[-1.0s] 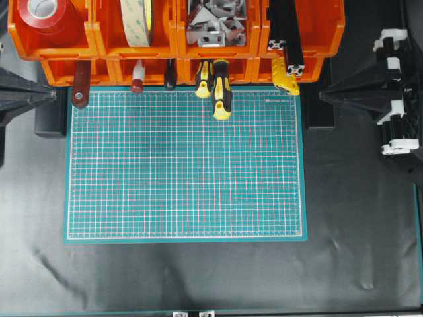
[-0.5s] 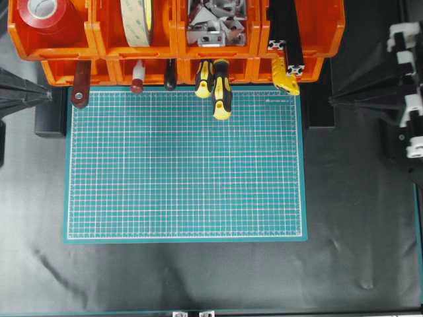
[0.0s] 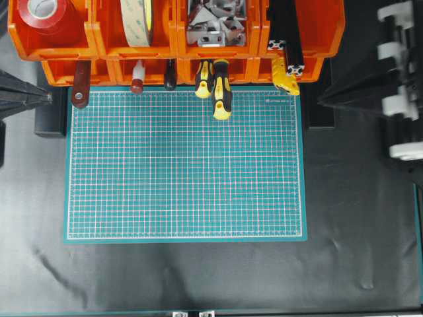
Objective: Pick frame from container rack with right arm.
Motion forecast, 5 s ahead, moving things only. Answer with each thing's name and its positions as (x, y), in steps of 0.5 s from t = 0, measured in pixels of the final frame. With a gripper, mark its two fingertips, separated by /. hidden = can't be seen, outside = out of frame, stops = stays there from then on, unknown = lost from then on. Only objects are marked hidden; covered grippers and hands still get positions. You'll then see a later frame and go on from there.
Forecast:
black aluminum extrusion frame: (290, 31) (290, 31) (290, 31) (290, 31) (290, 31) (290, 31) (304, 37) (303, 101) (269, 179) (227, 185) (207, 177)
robot's left gripper: (41, 84)/(41, 89) (41, 92)/(40, 98) (40, 99)/(39, 104) (40, 99)/(39, 104) (40, 99)/(39, 105) (39, 99)/(38, 104) (36, 97)/(34, 103) (24, 88)/(23, 94) (4, 78)/(3, 84) outside outside
robot's right gripper: (322, 105)/(321, 95) (306, 96)/(308, 87) (311, 106)/(319, 80) (299, 105)/(314, 55) (277, 86)/(289, 39) (283, 78)/(288, 57) (304, 77)/(312, 57) (301, 157)/(308, 142) (273, 236)/(271, 227) (241, 234)/(233, 227) (214, 183)/(203, 175)

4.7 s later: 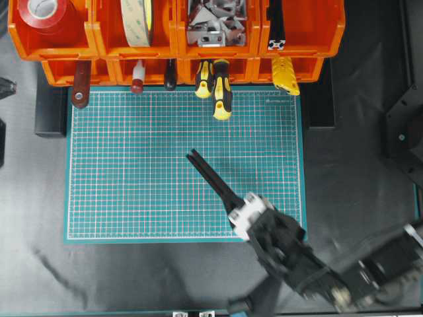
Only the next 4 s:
black aluminum extrusion frame: (214, 180) (203, 175) (192, 169) (183, 165) (190, 168) stops
robot's left gripper: outside outside (2, 72)/(1, 78) outside outside outside outside outside outside
robot's right gripper: (231, 210)/(222, 202) (203, 173)/(193, 164) (198, 189)/(188, 179) (203, 202)/(186, 183) (214, 220)/(195, 186) (221, 223)/(219, 180) (254, 201)/(252, 151) (318, 174)/(309, 121) (340, 154)/(331, 100)

